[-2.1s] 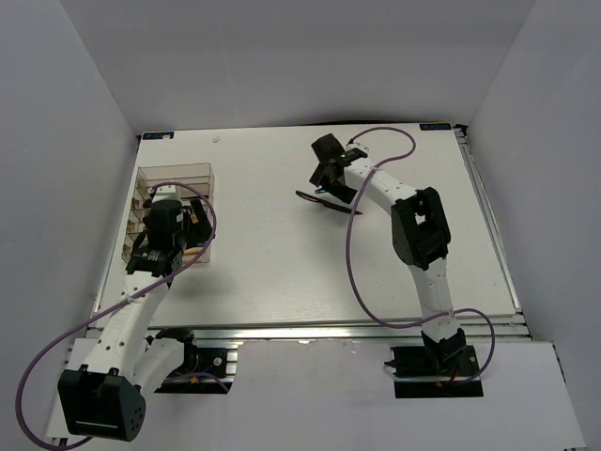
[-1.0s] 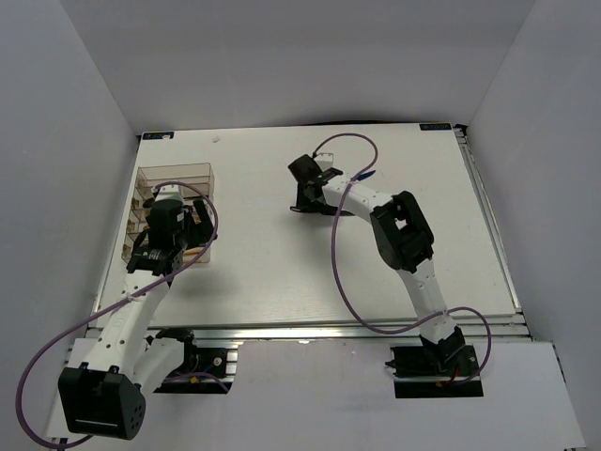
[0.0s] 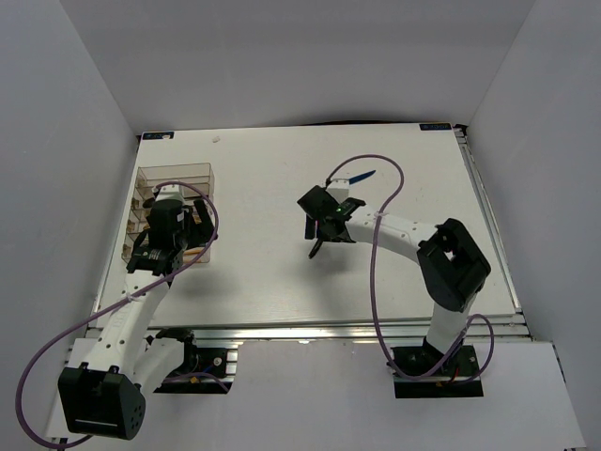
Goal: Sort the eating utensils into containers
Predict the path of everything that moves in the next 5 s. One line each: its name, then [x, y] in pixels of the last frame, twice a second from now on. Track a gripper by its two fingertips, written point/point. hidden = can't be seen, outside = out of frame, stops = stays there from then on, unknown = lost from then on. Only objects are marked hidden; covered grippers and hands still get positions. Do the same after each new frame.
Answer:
black knife: [326, 228] [326, 228] [326, 228] [326, 228] [325, 229] [331, 239] [338, 254] [333, 256] [325, 257] [291, 271] [271, 281]
robot's left gripper: [180, 234]/[211, 226] [182, 234]/[213, 226] [182, 234]/[213, 226] [179, 234]/[210, 225] [177, 233]/[208, 224] [209, 243]/[234, 230] [240, 247]/[257, 233] [265, 246]/[280, 233] [287, 250]/[302, 237] [303, 242]/[316, 230] [242, 210]/[266, 195]
robot's right gripper: [316, 234]/[345, 235] [304, 236]/[326, 242] [316, 238]/[327, 242] [320, 239]/[327, 242] [323, 241]/[324, 241] [334, 252]/[337, 252] [341, 263]/[344, 262] [337, 264]/[339, 263] [331, 264]/[334, 263] [322, 262]/[322, 262] [296, 258]/[325, 252]

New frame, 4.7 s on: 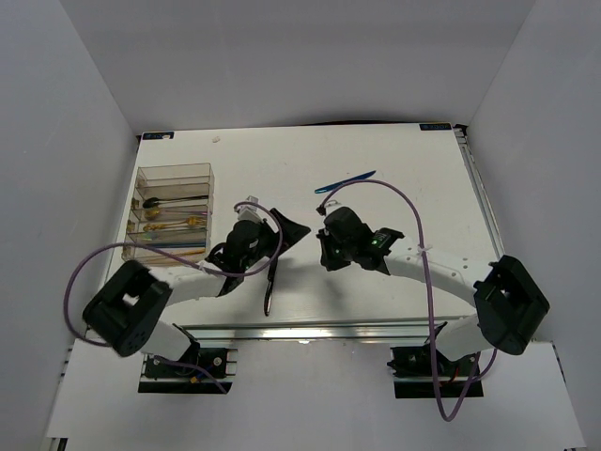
black knife: [272, 280] [270, 281] [270, 281] [271, 281] [277, 282] [290, 283] [296, 283] [291, 281] stops
robot's left gripper: [292, 239]/[308, 228] [198, 221]/[224, 203] [149, 238]/[179, 221] [150, 241]/[181, 224] [154, 240]/[184, 224] [215, 248]/[236, 235] [257, 248]/[270, 235] [267, 263]/[281, 248] [277, 275]/[292, 260] [271, 269]/[286, 252] [215, 241]/[239, 222]
robot's right gripper: [322, 261]/[322, 261] [282, 260]/[313, 257] [265, 280]/[285, 280] [267, 294]/[281, 294] [276, 295]/[281, 295] [291, 295]/[295, 295] [302, 295]/[306, 293] [299, 290]/[303, 289] [298, 288]/[298, 288] [291, 287]/[303, 283] [277, 292]/[305, 284]

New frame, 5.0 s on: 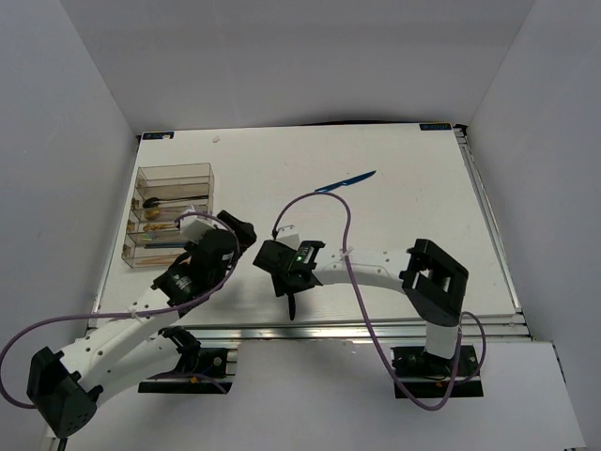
black knife: [289, 284] [289, 284] [292, 286] [307, 278] [308, 273] [287, 263] [235, 187] [196, 183] [176, 176] [169, 171] [175, 179]
robot's left gripper: [226, 243]/[249, 225] [176, 246]/[206, 229] [173, 243]/[205, 229] [254, 268]/[272, 254] [286, 260]/[295, 245] [304, 251]/[304, 251] [236, 154]/[236, 154] [178, 178]/[178, 178] [155, 171]/[155, 171] [150, 165]/[150, 165] [153, 174]/[153, 156]
robot's right gripper: [281, 289]/[300, 284] [284, 297]/[297, 294] [293, 300]/[297, 300] [314, 290]/[319, 289] [310, 283]/[315, 282] [298, 284]/[302, 282] [325, 249]/[358, 245] [333, 263]/[365, 257] [328, 272]/[359, 262] [324, 266]/[355, 256] [324, 260]/[355, 251]

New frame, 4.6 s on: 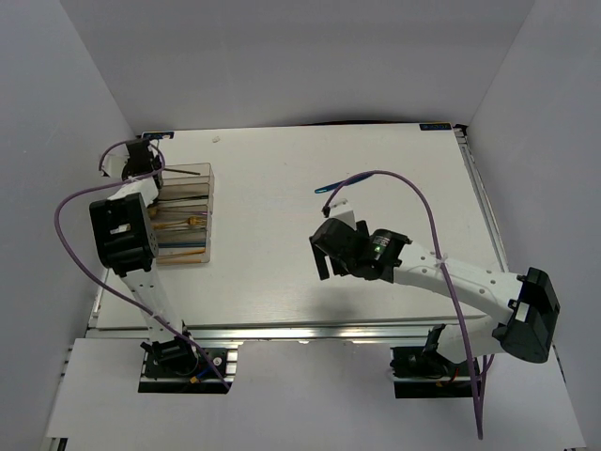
black knife: [169, 170] [176, 181] stops
blue knife: [346, 182] [346, 182] [346, 182] [346, 182] [346, 182] [346, 183] [342, 190] [339, 194] [339, 195] [345, 197] [348, 220]
robot's left gripper: [150, 166]/[150, 165] [153, 175]/[153, 155] [144, 157]/[150, 129] [154, 185]/[175, 163] [178, 207]/[199, 189] [182, 204]/[202, 185] [181, 205]/[202, 187] [180, 208]/[202, 190] [179, 208]/[201, 190] [185, 206]/[207, 189] [249, 228]/[265, 213]
robot's right gripper: [324, 265]/[355, 255] [324, 260]/[356, 251] [332, 239]/[363, 237] [318, 175]/[342, 188] [328, 182]/[349, 196] [333, 186]/[355, 196] [350, 211]/[372, 217] [348, 208]/[370, 206] [350, 211]/[360, 209] [353, 216]/[356, 215] [354, 245]/[358, 244]

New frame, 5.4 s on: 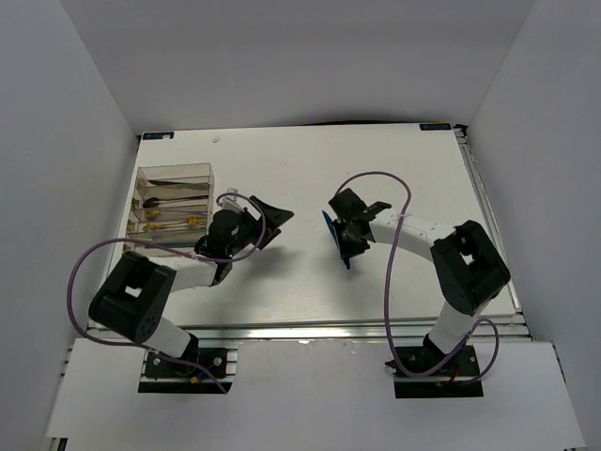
blue knife: [336, 240] [332, 243] [332, 244] [332, 244] [332, 245] [336, 250] [339, 251] [332, 252] [319, 254] [258, 206] [206, 172]
robot's left gripper: [280, 229]/[292, 213] [292, 243]/[304, 226] [252, 209]/[273, 193] [232, 221]/[257, 206] [231, 221]/[256, 207] [243, 233]/[266, 220] [275, 250]/[293, 235] [306, 249]/[320, 233] [322, 243]/[322, 243] [263, 182]/[263, 182] [170, 162]/[170, 162]
robot's right gripper: [344, 256]/[348, 255] [340, 259]/[344, 258] [336, 262]/[347, 259] [335, 257]/[340, 255] [335, 259]/[340, 258] [340, 263]/[345, 262] [345, 264]/[349, 262] [335, 265]/[339, 263] [322, 267]/[326, 266] [328, 239]/[357, 234] [347, 247]/[377, 242]

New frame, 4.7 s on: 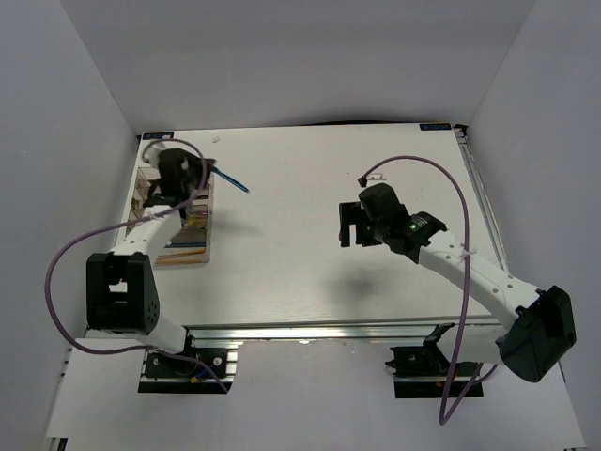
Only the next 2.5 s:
blue knife: [224, 176] [194, 169] [176, 169] [176, 180] [181, 192] [181, 192]
robot's left gripper: [214, 161]/[214, 161] [166, 163]/[166, 163] [160, 161]/[160, 161] [162, 169]/[163, 159] [152, 161]/[159, 135] [129, 172]/[163, 154]
robot's right gripper: [340, 236]/[370, 233] [348, 249]/[378, 244] [349, 254]/[378, 248] [351, 256]/[380, 250] [354, 254]/[384, 247] [388, 208]/[425, 207]

